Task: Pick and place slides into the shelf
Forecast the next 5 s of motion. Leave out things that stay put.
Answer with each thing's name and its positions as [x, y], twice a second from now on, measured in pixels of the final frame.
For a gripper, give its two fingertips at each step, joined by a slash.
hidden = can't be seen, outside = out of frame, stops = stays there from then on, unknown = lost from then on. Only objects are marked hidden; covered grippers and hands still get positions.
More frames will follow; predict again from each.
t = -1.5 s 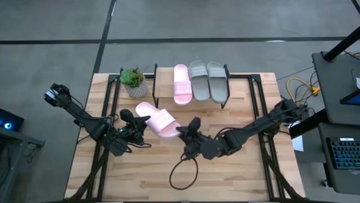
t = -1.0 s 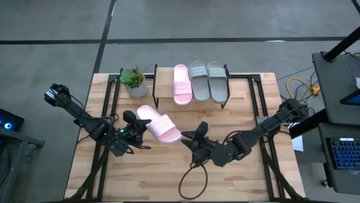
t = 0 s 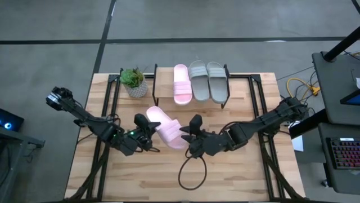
pink slide sandal: [167, 128] [169, 128] [170, 128] [171, 120] [171, 111] [172, 103] [171, 102] [170, 101] [169, 99] [168, 98] [166, 97]
robot's left gripper: [160, 123]/[160, 125] [163, 123]/[163, 125] [164, 123]/[164, 125] [163, 118]/[164, 125] [164, 120]/[166, 127] [170, 120]/[172, 127] [174, 116]/[175, 123] [176, 117]/[177, 121] [177, 117]/[177, 118] [173, 116]/[173, 117] [166, 112]/[166, 113]
robot's right gripper: [182, 135]/[180, 129] [182, 134]/[180, 127] [181, 131]/[181, 129] [183, 123]/[183, 123] [184, 107]/[184, 107] [178, 105]/[178, 105] [177, 105]/[177, 105] [177, 105]/[177, 105] [177, 105]/[177, 105] [182, 105]/[184, 101] [198, 104]/[200, 98]

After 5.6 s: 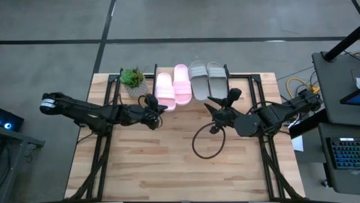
pink slide sandal: [165, 92] [165, 85] stops
robot's left gripper: [167, 107]/[167, 107] [166, 99]/[166, 100] [165, 99]/[164, 100] [165, 96]/[165, 100] [164, 93]/[165, 103] [163, 95]/[164, 108] [160, 100]/[161, 114] [154, 110]/[154, 113] [144, 114]/[144, 114] [134, 116]/[134, 116] [140, 122]/[140, 122]
robot's right gripper: [205, 103]/[208, 98] [205, 103]/[207, 98] [205, 103]/[207, 98] [205, 103]/[207, 99] [204, 105]/[206, 100] [204, 105]/[206, 100] [204, 105]/[206, 100] [206, 105]/[207, 101] [207, 110]/[208, 107] [204, 114]/[205, 112] [206, 121]/[207, 119]

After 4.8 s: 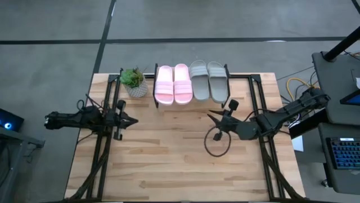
robot's right gripper: [207, 113]/[208, 111] [207, 128]/[207, 125] [208, 114]/[208, 114] [222, 109]/[222, 109] [228, 111]/[228, 111] [226, 116]/[226, 116] stops

